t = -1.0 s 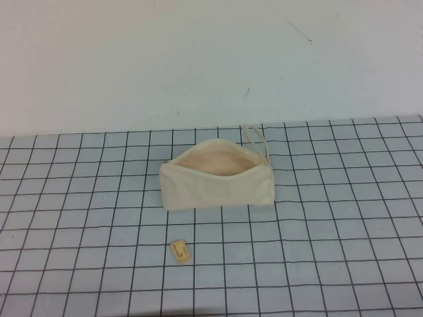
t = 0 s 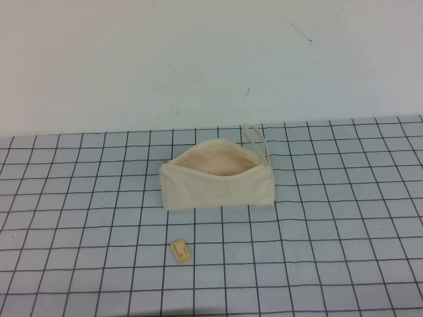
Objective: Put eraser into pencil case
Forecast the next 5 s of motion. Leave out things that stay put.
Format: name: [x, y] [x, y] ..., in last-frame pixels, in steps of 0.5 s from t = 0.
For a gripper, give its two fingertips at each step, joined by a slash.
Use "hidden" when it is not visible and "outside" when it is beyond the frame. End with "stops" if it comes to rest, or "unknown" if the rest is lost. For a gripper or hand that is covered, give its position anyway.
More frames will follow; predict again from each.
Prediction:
small yellow eraser: [180, 251] [180, 251] [180, 251] [180, 251] [180, 251] [180, 251] [180, 251] [180, 251] [177, 254] [174, 243] [205, 177]
robot's left gripper: outside outside outside outside outside [61, 260]/[61, 260] [123, 235]/[123, 236] [163, 233]/[189, 248] [166, 237]/[189, 254] [169, 253]/[178, 259] [215, 144]/[225, 149]

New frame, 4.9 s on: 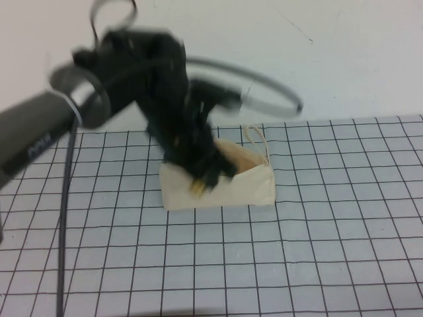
small yellow eraser: [200, 185] [226, 143] hidden hidden hidden hidden hidden hidden hidden hidden hidden
robot's left gripper: [199, 182]/[208, 188] [229, 133]/[239, 137] [206, 82]/[209, 84] outside outside [18, 152]/[18, 152] outside outside outside stops

